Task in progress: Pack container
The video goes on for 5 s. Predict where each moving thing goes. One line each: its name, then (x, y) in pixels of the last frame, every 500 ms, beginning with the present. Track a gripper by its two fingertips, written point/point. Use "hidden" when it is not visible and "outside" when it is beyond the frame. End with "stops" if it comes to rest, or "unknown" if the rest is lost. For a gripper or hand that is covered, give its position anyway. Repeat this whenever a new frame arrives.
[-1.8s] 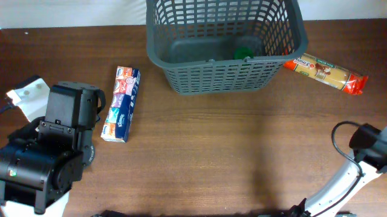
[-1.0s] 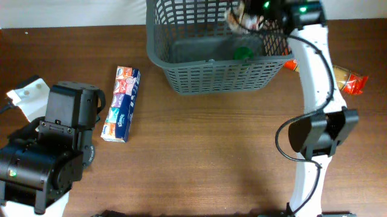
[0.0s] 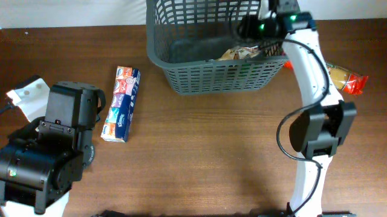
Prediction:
robot's right gripper: (239, 24)/(257, 27) outside (335, 2)/(369, 26) (341, 50)/(351, 80) (342, 48)/(349, 77) (337, 59)/(342, 85) (332, 63)/(337, 88) (321, 64)/(323, 88) (322, 64)/(322, 87) (323, 67)/(324, 90) (324, 82)/(325, 103)

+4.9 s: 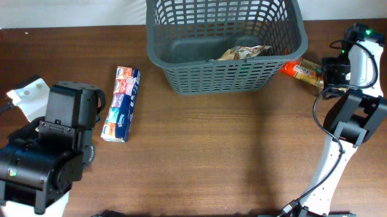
orange spaghetti packet: (322, 78) (323, 81) (323, 84) (323, 87) (323, 89) (323, 89) (323, 89) (325, 88) (347, 62) (330, 41) (275, 28)
robot's right gripper: (323, 78)/(324, 100) (325, 69)/(328, 92) (325, 71)/(326, 93) (325, 82)/(327, 103) (325, 83)/(327, 104) (325, 82)/(328, 104) (324, 82)/(327, 101) (325, 90)/(325, 91) (344, 77)/(345, 78) outside outside

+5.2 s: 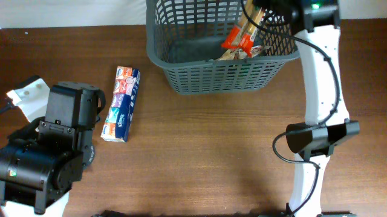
beige and brown snack pouch: (243, 57) (227, 55) (213, 52) stops
orange spaghetti packet: (250, 21) (246, 38) (242, 51) stops
robot's left gripper: (31, 133)/(72, 106) (31, 133)/(72, 106) (31, 133)/(72, 106) (31, 133)/(72, 106) (31, 133)/(72, 106) (31, 133)/(72, 106) (48, 131)/(88, 106) (78, 102)/(117, 91) (88, 77)/(122, 71) (97, 76)/(128, 75) (109, 84)/(136, 86)
robot's right gripper: outside (251, 9)/(268, 14) (249, 9)/(271, 15) outside outside outside (372, 100)/outside (368, 103)/outside stops

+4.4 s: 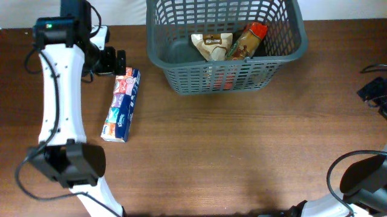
robot's left gripper: (93, 74)/(126, 72) (108, 84)/(135, 85) (114, 89)/(140, 90) (117, 99)/(142, 99) (117, 102)/(142, 102) (112, 98)/(139, 98) (103, 90)/(131, 91) (106, 95)/(133, 96) (111, 104)/(138, 105) (112, 105)/(138, 105) (114, 110)/(140, 110)

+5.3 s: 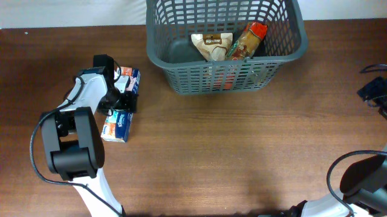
Kleenex tissue multipack: (121, 104) (107, 76) (94, 47) (151, 12) (180, 16) (194, 26) (194, 33) (195, 41) (195, 45) stops
robot's left gripper: (117, 110)/(136, 110) (122, 112)/(126, 112) (95, 59)/(100, 57) outside outside (191, 14)/(196, 14) (191, 36)/(196, 37) (187, 40)/(203, 42) (182, 37)/(207, 39) (156, 12)/(194, 14) (112, 42)/(147, 26)

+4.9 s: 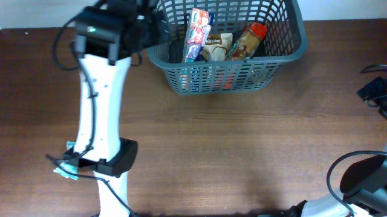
robot's left gripper: (123, 42)/(159, 30) (63, 56)/(95, 26) (59, 111)/(90, 88) (63, 110)/(101, 103) (60, 144)/(95, 135) (53, 138)/(89, 133) (42, 151)/(75, 142) (56, 146)/(85, 134) (75, 153)/(93, 130) (85, 186)/(83, 156) (79, 179)/(60, 158)

